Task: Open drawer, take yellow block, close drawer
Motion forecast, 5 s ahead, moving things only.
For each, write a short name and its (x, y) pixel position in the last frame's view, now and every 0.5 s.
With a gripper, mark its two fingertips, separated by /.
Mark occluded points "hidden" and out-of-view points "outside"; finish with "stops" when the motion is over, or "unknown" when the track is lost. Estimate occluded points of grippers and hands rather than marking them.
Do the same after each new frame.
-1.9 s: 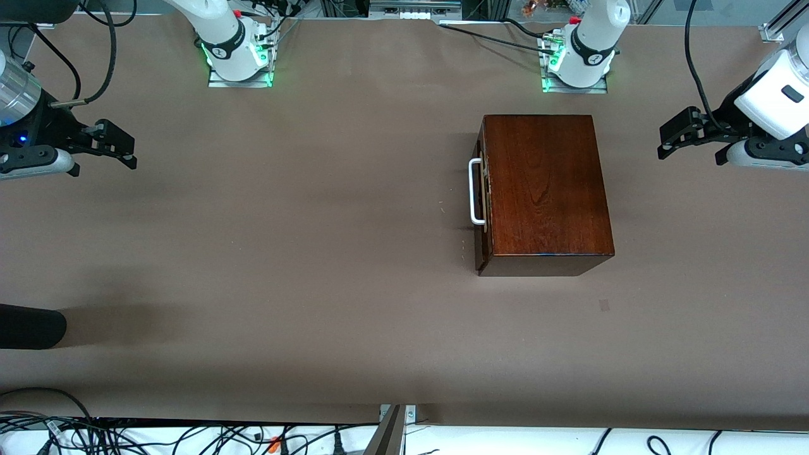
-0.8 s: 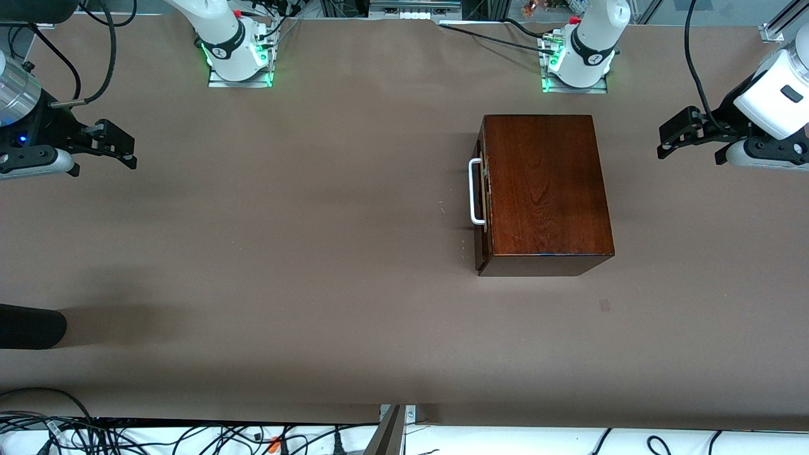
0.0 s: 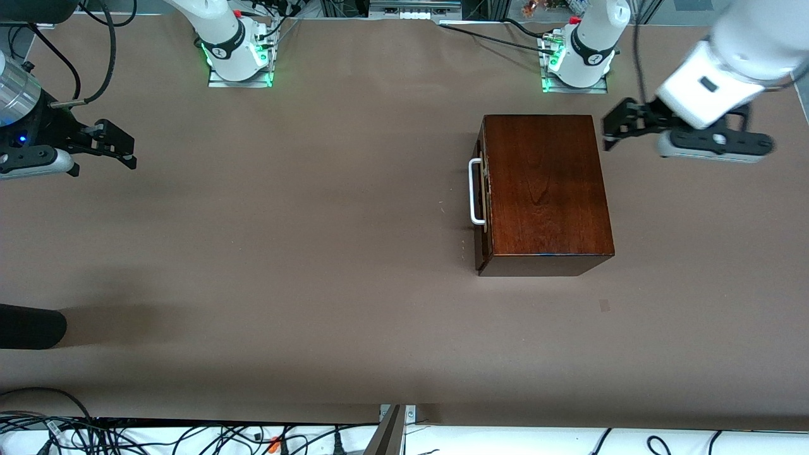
wooden drawer with white handle: (533, 192) (533, 192) (533, 192) (533, 192) (533, 192) (533, 192) (533, 192) (533, 192) (533, 192) (531, 192) (514, 192)
robot's left gripper: (609, 146)/(662, 152) (541, 140)/(593, 145) (471, 125)/(521, 126) (426, 119)/(472, 120) (408, 133)/(449, 130) (418, 159)/(458, 154) (432, 177)/(469, 173) (441, 184)/(477, 182) (440, 188)/(474, 185) (435, 190)/(470, 186) (418, 188)/(452, 185)

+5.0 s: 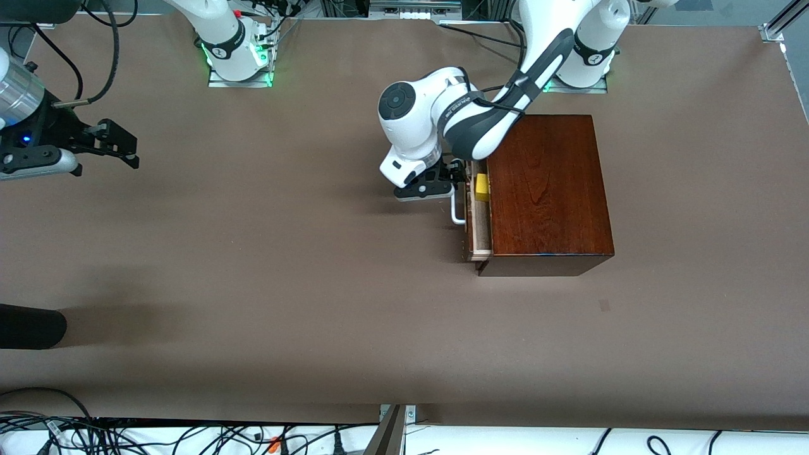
wooden drawer with white handle: (514, 192) (506, 192) (495, 192) (479, 192) (469, 192) stops
yellow block: (485, 187) (477, 187) (467, 187) (450, 187) (440, 187) stops
robot's left gripper: (419, 188)/(453, 185) (413, 189)/(447, 185) (400, 188)/(434, 184) (386, 185)/(420, 182) (374, 184)/(408, 181) (374, 170)/(413, 166) (470, 175)/(517, 172) (555, 203)/(601, 202) (630, 182)/(678, 184) (661, 155)/(712, 156) (655, 152)/(706, 156)

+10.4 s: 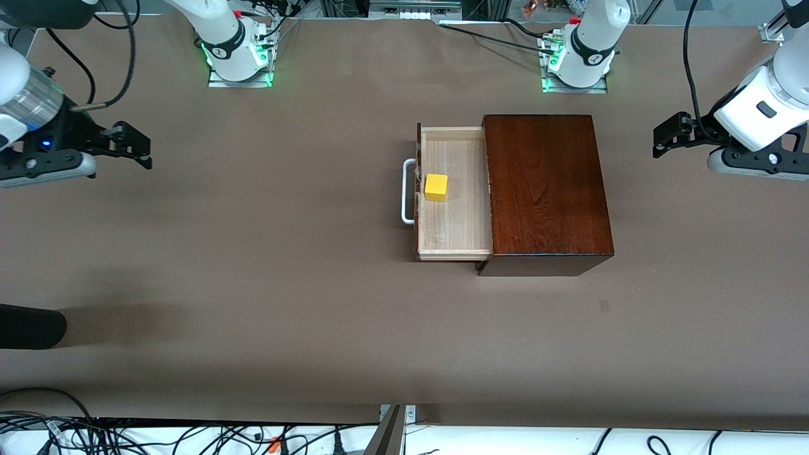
yellow block: (436, 187) (436, 187) (436, 187) (436, 187) (436, 187) (436, 187) (436, 187) (436, 187) (437, 186) (431, 176) (384, 175)
robot's right gripper: (95, 173)/(146, 165) (100, 176)/(151, 167) (99, 177)/(150, 169) (198, 164)/(242, 141) (362, 154)/(387, 120) (426, 189)/(437, 156) (433, 196)/(439, 164) (433, 198)/(437, 167) (434, 195)/(436, 175) (430, 189)/(434, 170) (392, 174)/(402, 154)

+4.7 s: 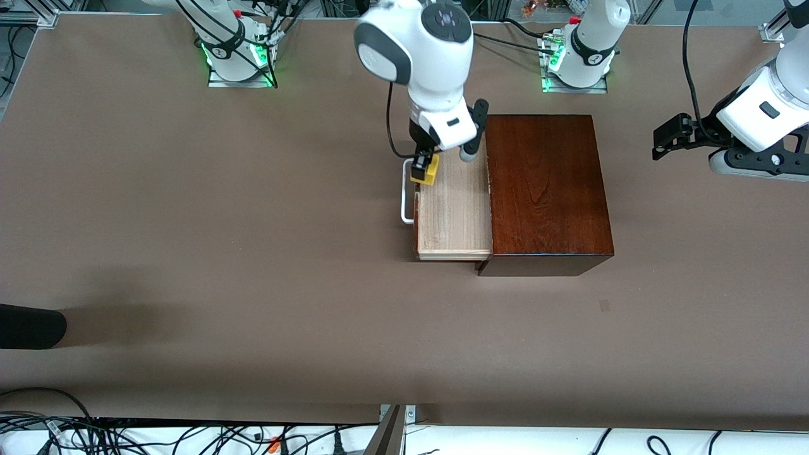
wooden drawer with white handle: (465, 192) (465, 192) (465, 192) (465, 192) (465, 192) (465, 192) (465, 192) (465, 192) (466, 192) (470, 195) (485, 195)
yellow block: (426, 169) (343, 180) (245, 192) (196, 208) (207, 217) (220, 224) stops
robot's left gripper: (656, 155)/(708, 160) (620, 148)/(671, 157) (544, 138)/(593, 151) (470, 125)/(514, 144) (410, 120)/(444, 145) (391, 129)/(401, 165) (397, 147)/(395, 182) (403, 156)/(399, 189) (413, 167)/(411, 201) (416, 169)/(415, 203) (432, 169)/(432, 203)
robot's right gripper: (420, 177)/(426, 158) (334, 183)/(351, 163) (228, 194)/(251, 176) (172, 210)/(196, 198) (192, 217)/(213, 211) (207, 224)/(227, 221) (212, 226)/(231, 224) (198, 231)/(232, 226) (161, 216)/(201, 209) (115, 175)/(162, 166) (100, 166)/(149, 156)

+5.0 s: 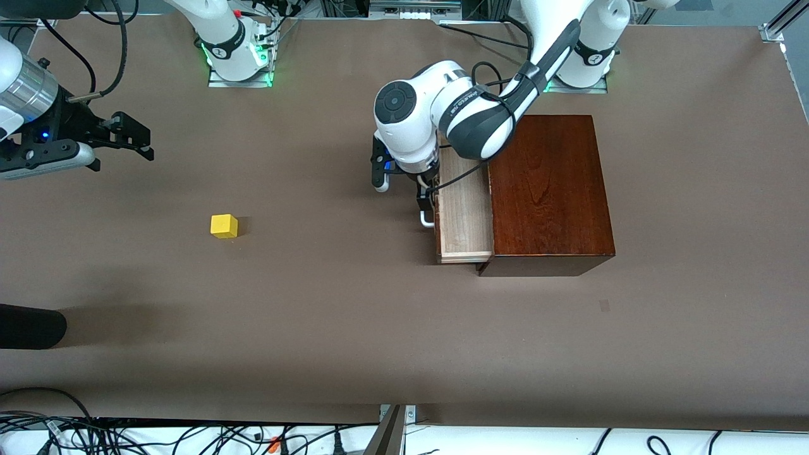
wooden drawer with white handle: (484, 195) (502, 194) (520, 193) (533, 192) stops
robot's left gripper: (431, 170)/(431, 204) (450, 168)/(450, 202) (474, 174)/(476, 208) (484, 175)/(486, 210) (470, 177)/(478, 212) (450, 150)/(475, 183) (543, 155)/(592, 176) (614, 171)/(668, 183) (651, 171)/(706, 178) (652, 174)/(706, 182) (658, 159)/(713, 167)
robot's right gripper: (101, 166)/(150, 156) (80, 167)/(133, 158) (80, 166)/(133, 157) (81, 166)/(133, 157) stops

